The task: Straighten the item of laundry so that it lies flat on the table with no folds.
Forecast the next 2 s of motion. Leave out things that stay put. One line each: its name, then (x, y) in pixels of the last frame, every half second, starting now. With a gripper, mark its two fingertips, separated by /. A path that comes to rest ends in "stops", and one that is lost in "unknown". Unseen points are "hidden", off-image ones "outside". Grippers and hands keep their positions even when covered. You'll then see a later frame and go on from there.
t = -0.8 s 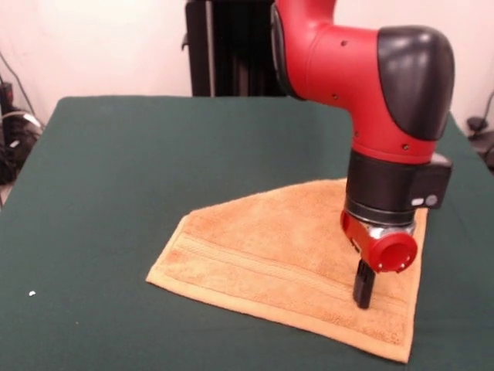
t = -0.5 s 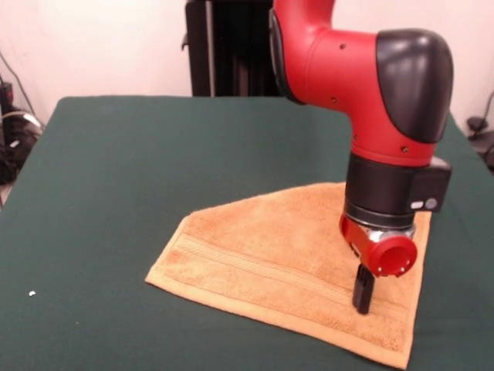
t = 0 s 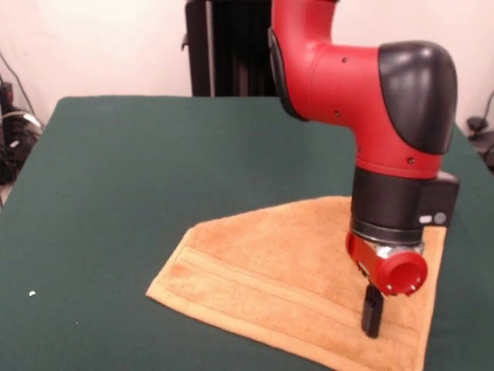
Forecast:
orange towel: (318, 280) (333, 306) (339, 311) stops
gripper: (365, 344)/(365, 344) outside outside outside outside

